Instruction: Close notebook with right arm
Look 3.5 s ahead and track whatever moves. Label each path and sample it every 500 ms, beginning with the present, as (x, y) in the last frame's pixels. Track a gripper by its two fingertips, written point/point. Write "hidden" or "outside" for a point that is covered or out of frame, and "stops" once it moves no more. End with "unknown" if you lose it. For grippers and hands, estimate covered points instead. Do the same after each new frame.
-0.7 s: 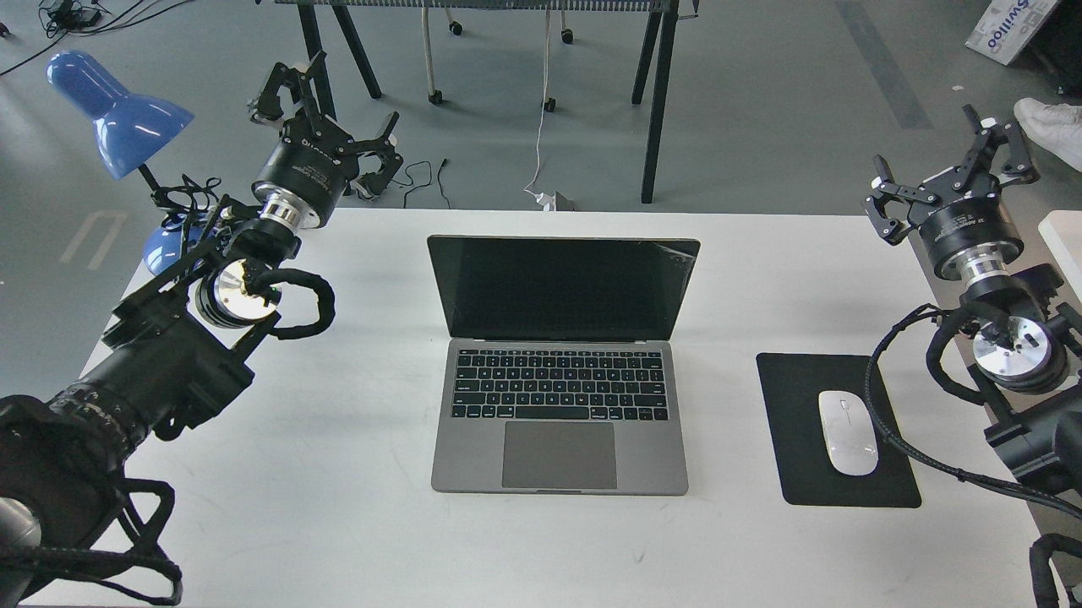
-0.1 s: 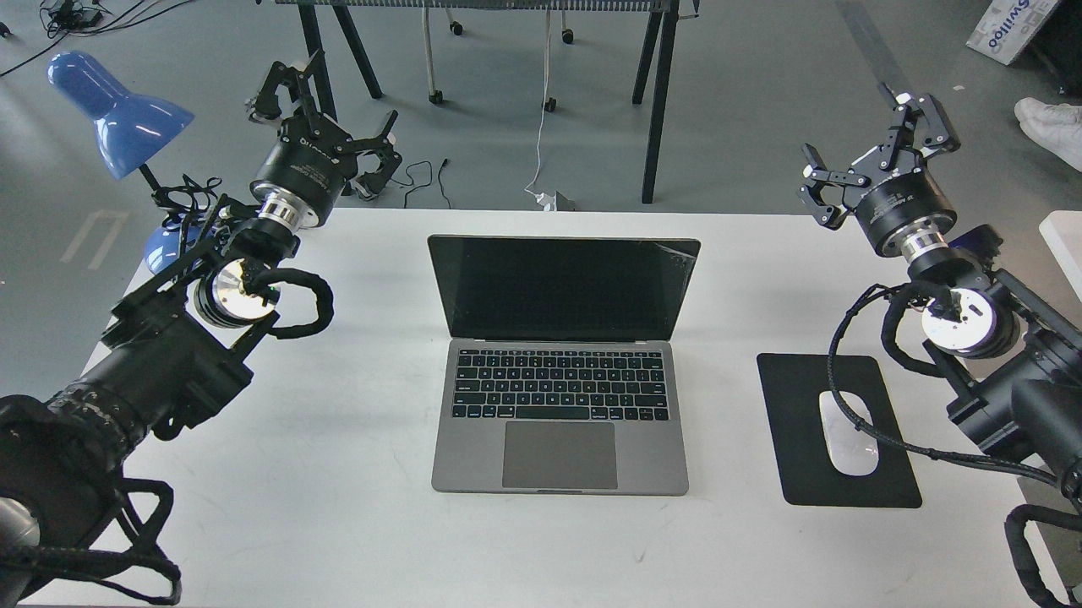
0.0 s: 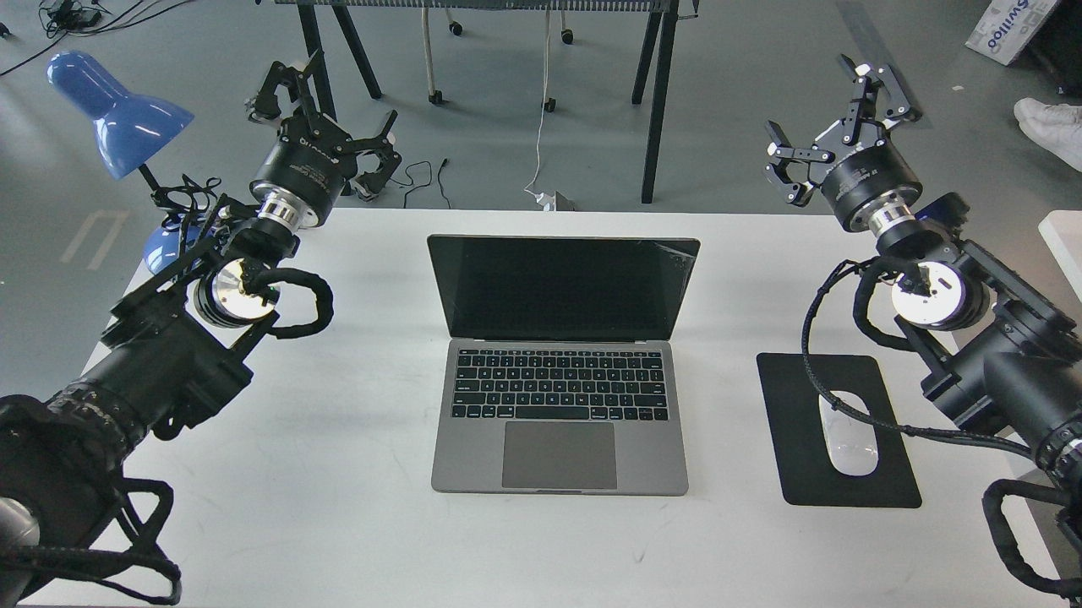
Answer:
grey laptop: (561, 365) (561, 378) (561, 392) (559, 408) stops
robot's right gripper: (832, 57)/(766, 119) (713, 94)/(667, 161) (683, 154)/(647, 223) (654, 250)/(640, 316) (627, 355)/(638, 410) (619, 360)/(631, 413) (747, 150)/(709, 215) (929, 72)/(848, 126)

